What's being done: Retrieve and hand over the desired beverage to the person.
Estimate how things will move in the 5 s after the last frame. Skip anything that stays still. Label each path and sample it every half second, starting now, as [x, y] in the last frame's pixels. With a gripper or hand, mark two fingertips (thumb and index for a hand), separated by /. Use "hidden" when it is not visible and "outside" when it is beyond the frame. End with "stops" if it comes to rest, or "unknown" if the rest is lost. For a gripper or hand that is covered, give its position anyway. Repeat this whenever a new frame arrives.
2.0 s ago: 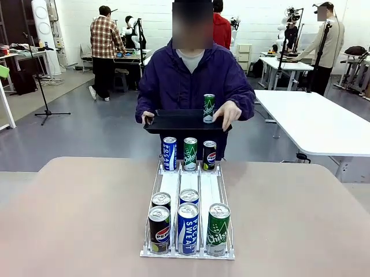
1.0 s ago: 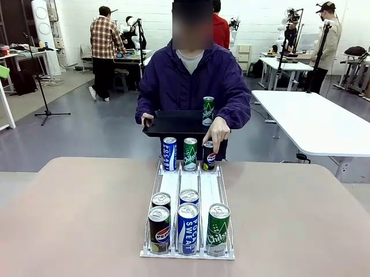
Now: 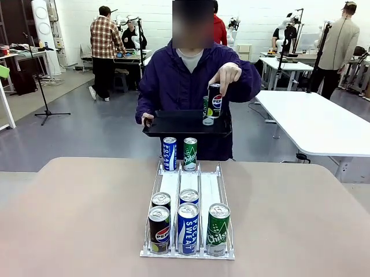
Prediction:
black Pepsi can: [214, 101] [213, 116] [212, 131] [209, 149] [209, 156] stops
human hand on the right: [209, 84]/[223, 96] [207, 100]/[220, 112] [206, 116]/[218, 127] [203, 135]/[216, 145] [202, 141]/[219, 152] [225, 122]/[228, 138] [226, 117]/[226, 132] [226, 116]/[227, 130] [228, 115]/[230, 128] [232, 114]/[233, 127] [233, 114]/[234, 126]
robot's left gripper: [8, 75]/outside [8, 75]/outside [8, 75]/outside [8, 75]/outside [8, 75]/outside [8, 75]/outside [8, 75]/outside [10, 76]/outside [50, 105]/[38, 97] [88, 138]/[60, 127] [99, 147]/[71, 138]

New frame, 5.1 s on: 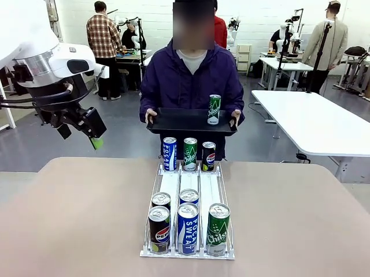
robot's left gripper: [99, 147]/[70, 138] [104, 150]/[74, 143] [141, 194]/[104, 193] [161, 207]/[126, 206] [168, 211]/[134, 210] [172, 213]/[140, 209] [172, 213]/[140, 210] [171, 215]/[139, 212] [169, 219]/[140, 217] [167, 222]/[146, 220] [166, 222]/[148, 221]

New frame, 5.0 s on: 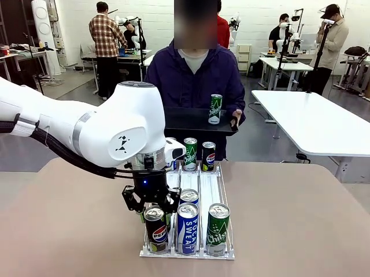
black Pepsi can: [157, 229] [156, 209] [153, 156] [151, 148] [152, 149] [152, 149] [152, 149] [152, 146] [149, 123] [150, 113] [151, 109]
black Pepsi can: [162, 216] [162, 218] [160, 230] stops
green Chilsung cider can: [215, 109] [215, 109] [215, 107] [215, 106] [214, 103] [218, 117] [218, 124] [216, 126] [217, 126] [220, 127] [221, 127]
black serving tray: [193, 122] [193, 121] [193, 120] [193, 119] [190, 118] [189, 135] [187, 142] [185, 144] [185, 144] [187, 145] [188, 145]
human hand on the left: outside outside outside [153, 112]/[146, 120] [147, 113]/[142, 122] [136, 123]/[134, 134] [132, 128]/[131, 143] [129, 128]/[129, 145] [129, 126]/[129, 144] [132, 126]/[131, 143] [131, 126]/[132, 143]
human hand on the right: [234, 114]/[235, 126] [234, 113]/[235, 126] [235, 112]/[235, 125] [235, 111]/[236, 123] [236, 106]/[239, 122] [244, 115]/[244, 138] [244, 121]/[243, 146] [242, 123]/[242, 149] [243, 123]/[242, 149] [247, 123]/[245, 150] [249, 124]/[246, 151]
robot's left gripper: [166, 222]/[148, 221] [167, 203]/[146, 200] [166, 150]/[142, 148] [163, 140]/[140, 138] [164, 141]/[141, 139] [164, 141]/[141, 139] [164, 141]/[141, 139] [164, 141]/[141, 139] [159, 116]/[138, 117] [160, 101]/[142, 103] [159, 102]/[141, 104]

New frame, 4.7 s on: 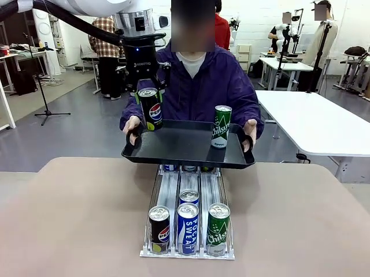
black Pepsi can: [151, 109] [150, 109] [151, 119] [154, 124] [154, 129] [155, 136] [156, 136] [158, 125] [161, 111] [165, 108] [185, 108]
green Chilsung cider can: [221, 127] [221, 128] [221, 128] [220, 125] [221, 125] [221, 129] [221, 129] [221, 119] [217, 108] [216, 105] [229, 102]
black serving tray: [188, 145] [188, 145] [188, 145] [188, 143] [188, 143] [189, 146] [190, 145] [190, 137] [190, 122] [192, 118] [207, 116]
human hand on the left: [132, 125]/[132, 143] [131, 126]/[132, 144] [131, 126]/[132, 144] [131, 124]/[132, 143] [132, 124]/[133, 142] [133, 127]/[134, 146] [134, 127]/[135, 145] [138, 118]/[137, 135] [141, 108]/[142, 121] [148, 104]/[146, 118] [163, 106]/[165, 120]
human hand on the right: [249, 123]/[246, 150] [249, 124]/[246, 151] [249, 124]/[246, 151] [248, 122]/[246, 149] [248, 122]/[246, 148] [248, 125]/[246, 152] [248, 124]/[246, 151] [248, 116]/[245, 142] [240, 105]/[238, 127] [236, 102]/[236, 122] [243, 100]/[246, 118]
robot's left gripper: [160, 102]/[141, 104] [159, 102]/[141, 104] [159, 112]/[141, 113] [163, 117]/[145, 118] [163, 123]/[146, 124] [167, 122]/[143, 122] [168, 120]/[141, 121] [159, 110]/[130, 108] [142, 117]/[113, 115] stops

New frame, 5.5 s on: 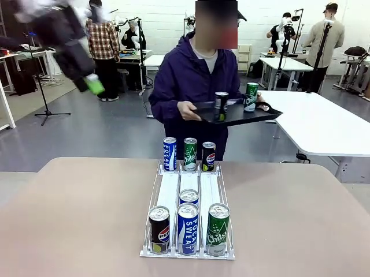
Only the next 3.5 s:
black Pepsi can: [220, 107] [257, 104] [290, 104] [315, 108] [328, 117] [338, 124] stops
green Chilsung cider can: [251, 97] [264, 93] [276, 93] [289, 97] [300, 104] [310, 110] stops
black serving tray: [235, 112] [254, 108] [279, 109] [299, 112] [312, 120] [323, 125] stops
human hand on the left: [196, 108]/[201, 120] [237, 109]/[240, 119] [279, 112]/[280, 119] [310, 119]/[310, 124] [327, 130]/[326, 135] [340, 139]/[338, 144] stops
human hand on the right: [258, 95]/[266, 109] [255, 91]/[266, 98] [264, 93]/[273, 97] [277, 98]/[283, 101] [290, 104]/[295, 108] [301, 110]/[304, 113] stops
robot's left gripper: [104, 95]/[91, 95] [36, 86]/[32, 87] [16, 97]/[11, 96] stops

